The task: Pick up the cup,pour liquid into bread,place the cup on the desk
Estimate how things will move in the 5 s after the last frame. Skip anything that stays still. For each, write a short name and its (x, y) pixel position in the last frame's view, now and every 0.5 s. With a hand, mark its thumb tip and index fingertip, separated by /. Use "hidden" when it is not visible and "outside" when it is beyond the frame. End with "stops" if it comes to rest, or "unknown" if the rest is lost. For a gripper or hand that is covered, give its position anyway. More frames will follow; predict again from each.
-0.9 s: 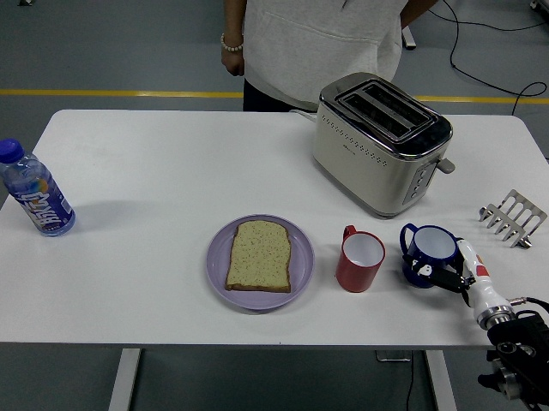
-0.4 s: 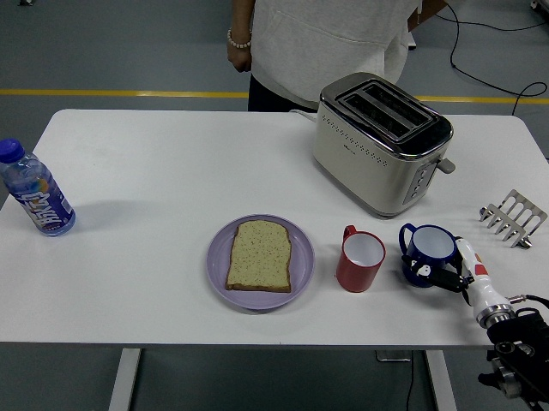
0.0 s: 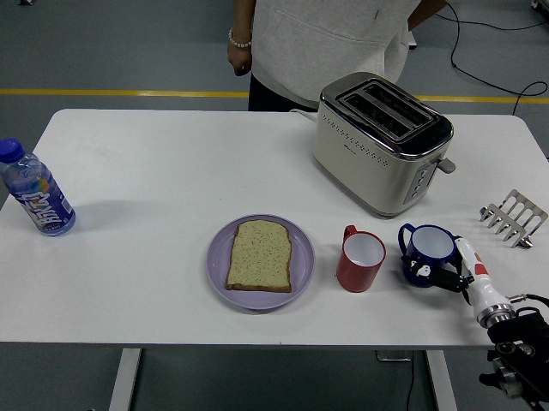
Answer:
black and white robot hand: (402, 258)/(425, 231) (405, 256)/(427, 229) (405, 259)/(424, 228) (405, 261)/(432, 221) (406, 262)/(434, 219) (406, 261)/(435, 217) (408, 260)/(440, 214) (410, 255)/(443, 207) (421, 233)/(459, 182) (450, 191)/(494, 143) (488, 148)/(519, 119)
human hand with bead bracelet on the left: (248, 73)/(241, 74) (244, 76)/(238, 77) (244, 77)/(238, 78) (246, 78)/(239, 79) (258, 79)/(251, 80) (267, 66)/(262, 69) outside (142, 27)/(142, 34) outside outside outside
human hand with black watch on the right: outside outside outside outside outside outside (345, 69)/(341, 75) (261, 62)/(255, 64) (126, 51)/(121, 52) outside outside

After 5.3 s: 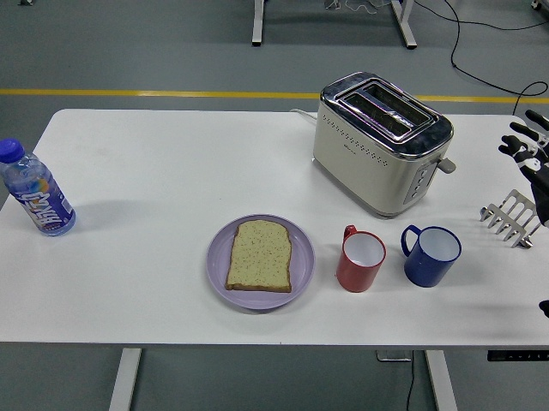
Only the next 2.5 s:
black and white robot hand: (511, 125)/(527, 112) (534, 131)/(530, 125) outside outside (547, 177)/(542, 168) (547, 177)/(540, 169)

